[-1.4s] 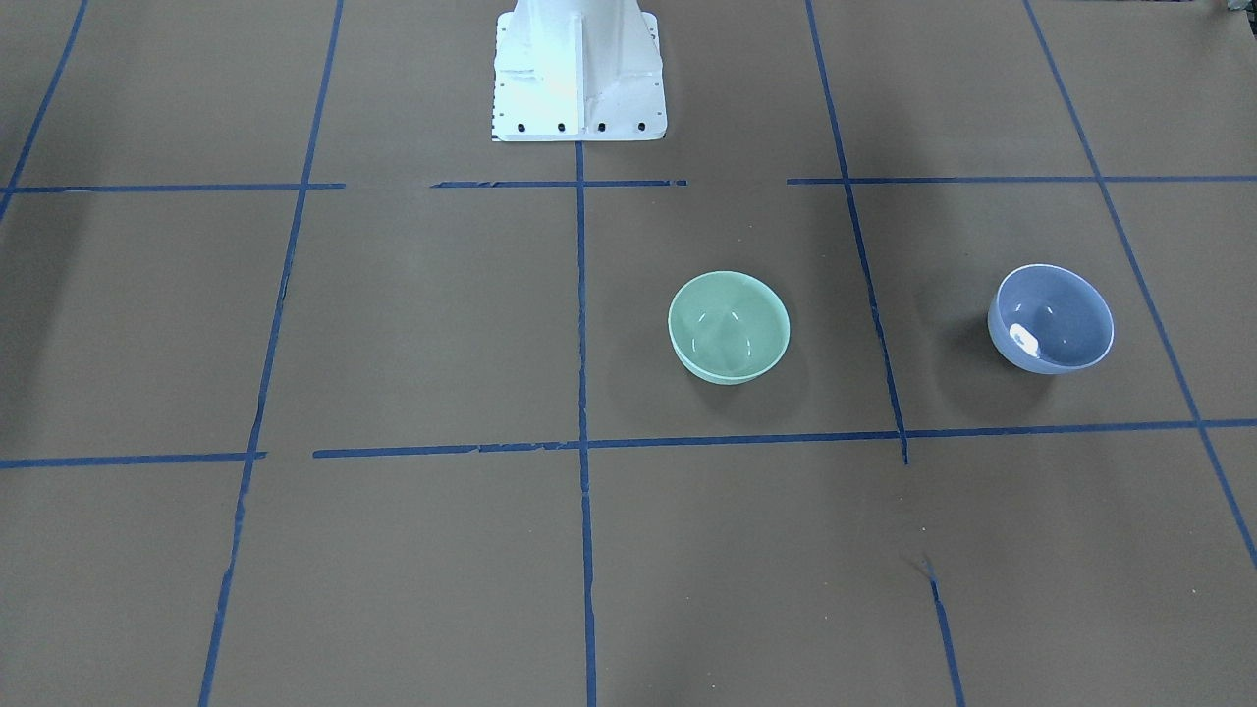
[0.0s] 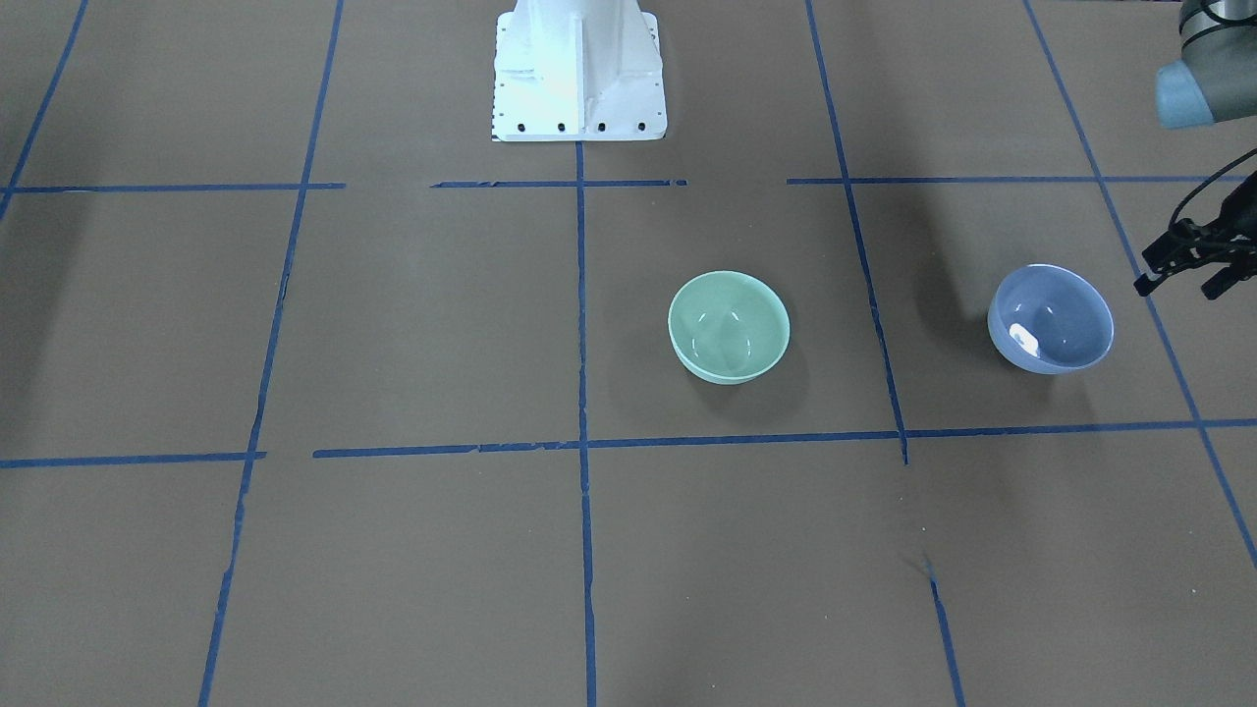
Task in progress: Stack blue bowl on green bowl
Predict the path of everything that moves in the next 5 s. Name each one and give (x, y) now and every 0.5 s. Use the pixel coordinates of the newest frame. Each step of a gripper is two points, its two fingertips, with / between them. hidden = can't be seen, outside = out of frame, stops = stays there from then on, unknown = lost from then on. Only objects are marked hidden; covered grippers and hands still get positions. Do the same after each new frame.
blue bowl: (1051, 320) (1051, 319) (1051, 317) (1014, 318) (941, 321) (869, 319) (798, 312) (733, 307) (733, 313) stops
robot's left gripper: (1204, 294)/(1140, 291) (1131, 307)/(1078, 309) (1101, 311)/(1086, 312) (1093, 306)/(1091, 306) (1031, 306)/(1029, 307) (865, 290)/(862, 291) (798, 281)/(795, 282) (783, 283)/(780, 284) (782, 285)/(776, 288) (794, 281)/(763, 292) (919, 292)/(853, 303)

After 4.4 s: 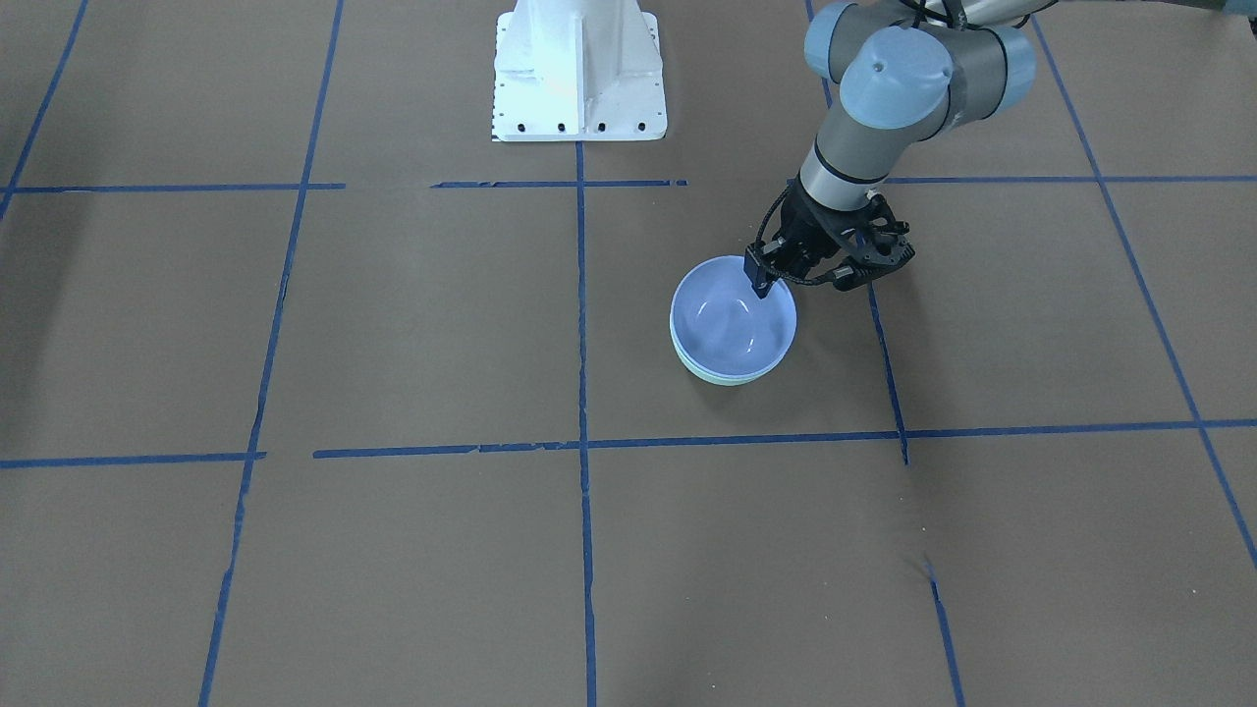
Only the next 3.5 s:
robot's left gripper: (788, 282)/(764, 291) (894, 290)/(829, 303) (1123, 297)/(1045, 292) outside outside stops

